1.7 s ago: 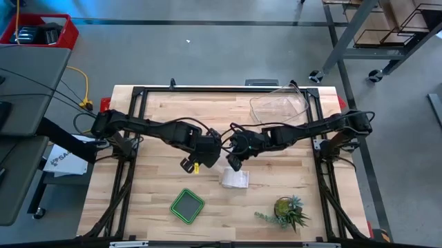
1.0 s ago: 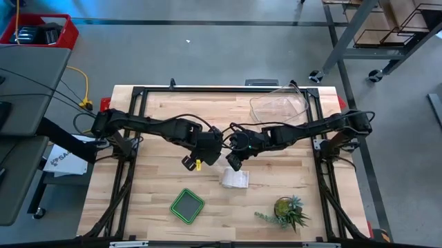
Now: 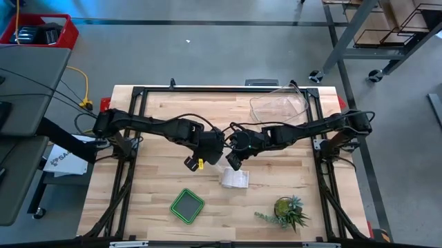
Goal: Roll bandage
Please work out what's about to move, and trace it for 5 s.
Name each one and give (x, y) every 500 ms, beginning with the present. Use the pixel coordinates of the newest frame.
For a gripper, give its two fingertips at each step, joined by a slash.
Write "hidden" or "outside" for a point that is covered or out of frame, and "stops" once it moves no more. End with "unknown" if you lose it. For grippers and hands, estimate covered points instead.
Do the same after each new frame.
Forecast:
clear plastic bag: (222, 158) (222, 156) (223, 153) (223, 150) (222, 148) (213, 146) (215, 148) (221, 154) (225, 156) (225, 162) (225, 166)
robot's left gripper: (216, 149)/(209, 157) (214, 147)/(207, 155) (209, 150)/(205, 154) (215, 152)/(215, 152) (215, 149)/(215, 149) (201, 140)/(201, 140) (207, 151)/(207, 151) (213, 157)/(213, 157) (214, 159)/(214, 159) (205, 158)/(205, 158) (211, 161)/(211, 161)
robot's right gripper: (227, 157)/(227, 157) (227, 157)/(227, 157) (229, 150)/(229, 150) (233, 142)/(233, 142) (231, 139)/(231, 139) (213, 137)/(213, 137) (213, 141)/(213, 141) (218, 149)/(219, 148) (229, 146)/(234, 143) (234, 144)/(240, 141) (224, 156)/(229, 153)

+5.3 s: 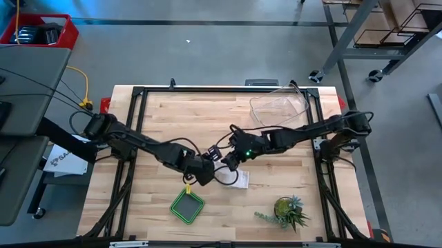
clear plastic bag: (224, 169) (226, 167) (228, 162) (229, 155) (230, 152) (231, 149) (223, 142) (220, 140) (221, 140) (221, 140) (219, 136)
robot's left gripper: (213, 162)/(213, 162) (217, 160)/(217, 160) (218, 158)/(218, 158) (219, 154)/(218, 157) (203, 155)/(205, 162) (209, 147)/(213, 146) (210, 146)/(213, 143) (209, 142)/(212, 139) stops
robot's right gripper: (221, 161)/(225, 157) (224, 162)/(227, 157) (227, 155)/(227, 154) (227, 151)/(227, 151) (227, 142)/(227, 142) (225, 148)/(225, 148) (221, 139)/(221, 139) (219, 136)/(219, 136) (220, 140)/(220, 140) stops

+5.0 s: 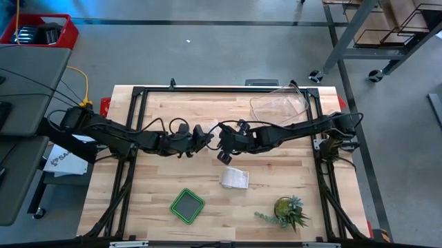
clear plastic bag: (219, 136) (218, 135) (216, 132) (220, 128) (216, 140) (212, 150) (200, 155) (194, 159) (196, 160) (196, 158) (184, 152)
robot's left gripper: (211, 140)/(214, 136) (211, 140)/(214, 136) (212, 140)/(215, 136) (213, 137)/(214, 136) (207, 150)/(207, 150) (205, 154)/(205, 154) (193, 156)/(193, 156) (185, 154)/(185, 154) (189, 153)/(189, 153) (188, 152)/(188, 152) (177, 148)/(177, 148)
robot's right gripper: (222, 139)/(222, 139) (222, 139)/(222, 139) (221, 138)/(221, 138) (220, 138)/(220, 138) (227, 139)/(227, 139) (218, 147)/(218, 147) (216, 145)/(219, 143) (222, 160)/(227, 157) (228, 170)/(233, 167) (212, 187)/(216, 181) (216, 186)/(224, 179)

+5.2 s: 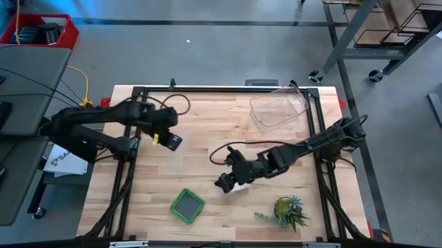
white gauze bandage: (235, 182) (235, 182) (235, 182) (235, 183) (238, 181) (237, 181) (232, 180) (228, 172) (225, 161) (223, 150) (218, 153)
clear plastic bag: (176, 148) (186, 152) (184, 152) (184, 152) (185, 152) (185, 152) (185, 152) (194, 154) (209, 157) (224, 161) (221, 162)
robot's left gripper: (172, 144)/(172, 144) (186, 147)/(186, 147) (184, 145)/(184, 145) (184, 145)/(184, 145) (186, 144)/(186, 144) (186, 143)/(186, 143) (185, 143)/(185, 143) (190, 147)/(190, 147) (212, 145)/(212, 145) (224, 152)/(224, 152) (223, 153)/(223, 153)
robot's right gripper: (216, 185)/(225, 178) (232, 189)/(244, 185) (223, 185)/(236, 181) (221, 186)/(234, 182) (227, 185)/(239, 179) (233, 185)/(236, 183) (227, 185)/(229, 184) (225, 182)/(227, 180) (222, 159)/(223, 158) (219, 151)/(220, 150) (212, 154)/(213, 153)

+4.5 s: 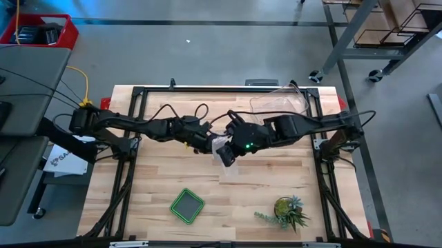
white gauze bandage: (223, 150) (218, 153) (219, 157) (219, 160) (220, 158) (224, 156) (229, 159) (240, 157) (251, 145) (276, 141) (260, 145)
clear plastic bag: (224, 161) (221, 162) (219, 163) (218, 164) (216, 165) (213, 166) (227, 165) (236, 160) (238, 158) (237, 154) (244, 156)
robot's left gripper: (224, 152)/(224, 152) (223, 153)/(223, 153) (220, 152)/(220, 152) (220, 155)/(220, 155) (219, 161)/(219, 161) (222, 154)/(222, 154) (233, 151)/(233, 151) (241, 150)/(241, 150) (241, 150)/(241, 150) (240, 148)/(240, 148) (246, 148)/(246, 148)
robot's right gripper: (219, 151)/(220, 150) (212, 154)/(213, 153) (219, 161)/(221, 160) (219, 163)/(220, 161) (226, 157)/(227, 156) (223, 155)/(225, 154) (233, 159)/(235, 158) (244, 156)/(245, 154) (250, 150)/(252, 148) (275, 143)/(277, 141) (264, 146)/(266, 144)

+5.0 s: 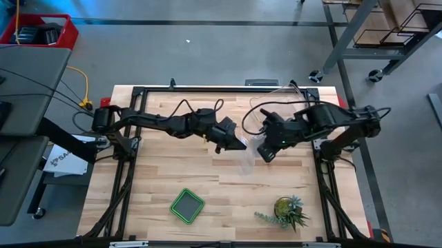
white gauze bandage: (260, 145) (256, 150) (255, 155) (249, 155) (253, 167) (233, 171) (226, 176) (232, 179) (228, 179) (225, 181) (223, 186)
clear plastic bag: (244, 156) (245, 155) (242, 155) (237, 158) (247, 170) (226, 177) (220, 181) (225, 179) (217, 176) (217, 179) (212, 185)
robot's left gripper: (246, 148)/(246, 148) (253, 147)/(253, 147) (252, 152)/(252, 152) (253, 159)/(253, 159) (261, 161)/(261, 161) (245, 161)/(245, 161) (236, 178)/(236, 178) (241, 170)/(241, 170) (235, 171)/(235, 171) (230, 177)/(230, 177) (228, 181)/(229, 182)
robot's right gripper: (264, 146)/(266, 144) (256, 155)/(258, 154) (257, 158)/(259, 156) (252, 159)/(253, 157) (254, 163)/(255, 161) (237, 170)/(238, 168) (229, 179)/(230, 178) (231, 185)/(232, 184) (230, 182)/(232, 181) (227, 186)/(228, 185) (226, 189)/(227, 188)

